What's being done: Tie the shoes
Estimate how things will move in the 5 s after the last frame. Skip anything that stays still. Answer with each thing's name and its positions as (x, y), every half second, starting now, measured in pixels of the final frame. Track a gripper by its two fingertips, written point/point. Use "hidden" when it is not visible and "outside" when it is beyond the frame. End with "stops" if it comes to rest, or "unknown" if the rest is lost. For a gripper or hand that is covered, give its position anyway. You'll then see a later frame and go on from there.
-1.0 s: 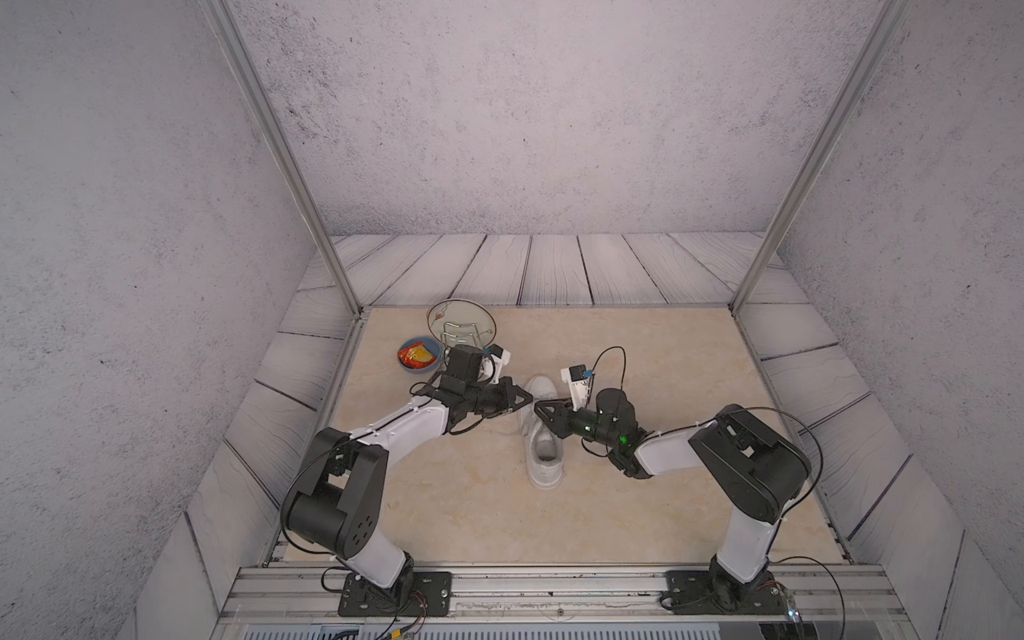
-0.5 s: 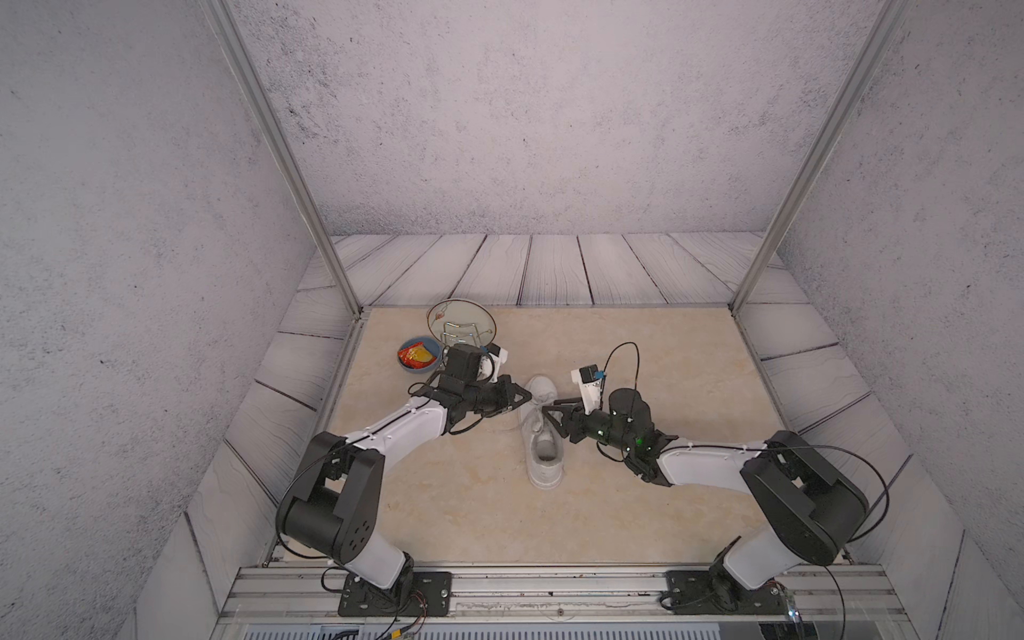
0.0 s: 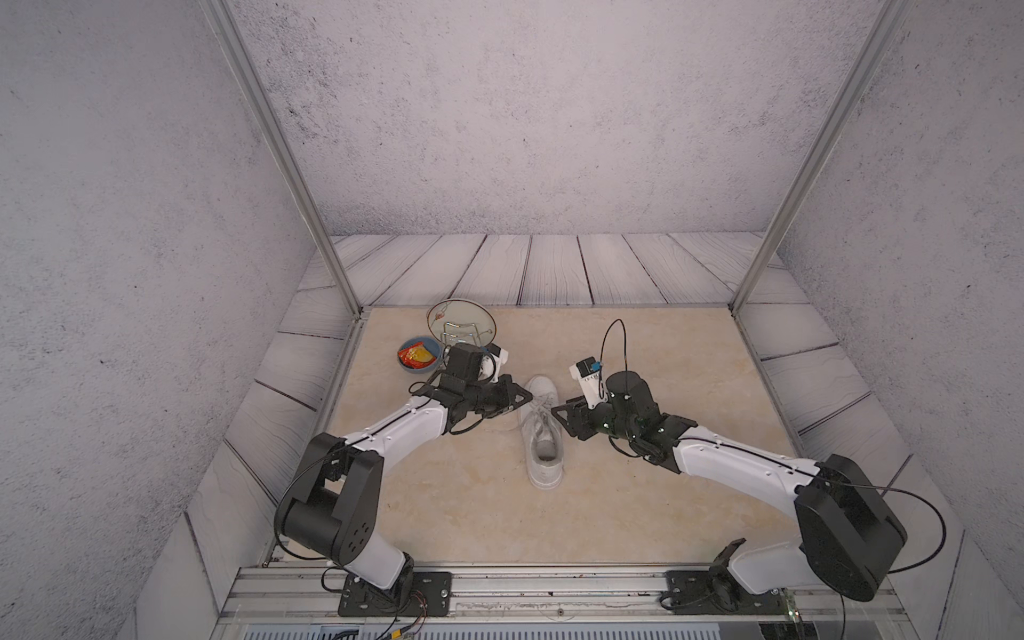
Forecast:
robot's left gripper: (531, 398)/(531, 397) (531, 398)/(532, 398) (531, 398)/(532, 398) (530, 396)/(531, 396) (524, 395)/(525, 394) (510, 401)/(511, 401) (500, 402)/(501, 402) (495, 402)/(499, 400) (503, 397)/(521, 386) (511, 413)/(530, 399) (517, 415)/(535, 400)
robot's right gripper: (551, 412)/(566, 405) (532, 435)/(547, 427) (536, 437)/(545, 433) (541, 434)/(542, 434) (565, 410)/(565, 410) (584, 401)/(584, 400) (598, 400)/(598, 400) (602, 407)/(602, 406) stops

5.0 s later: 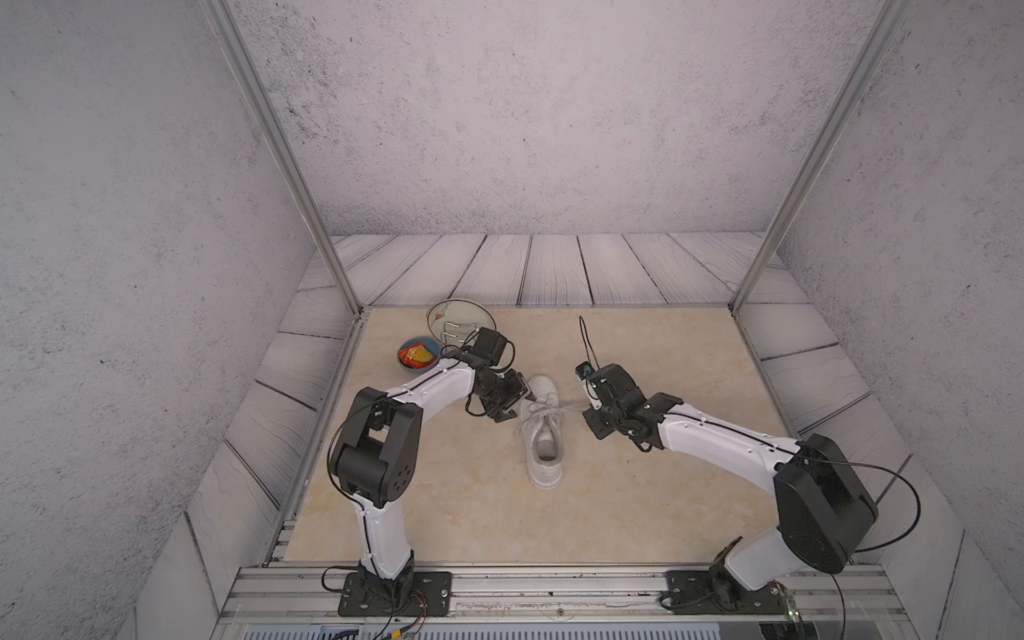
robot's left gripper: (517, 415)/(535, 400) (530, 409)/(537, 403) (524, 383)/(525, 383) (524, 395)/(525, 394) (520, 393)/(520, 393) (519, 391)/(520, 391) (508, 390)/(509, 390) (471, 385)/(493, 378) (390, 384)/(432, 368) (368, 404)/(411, 389) (377, 400)/(419, 391)
robot's right gripper: (597, 408)/(598, 408) (597, 408)/(597, 408) (594, 404)/(595, 404) (604, 403)/(605, 403) (603, 401)/(604, 401) (603, 400)/(603, 399) (589, 411)/(591, 409) (598, 410)/(626, 393) (674, 354)/(724, 358) (692, 395)/(736, 407) (681, 386)/(722, 393)

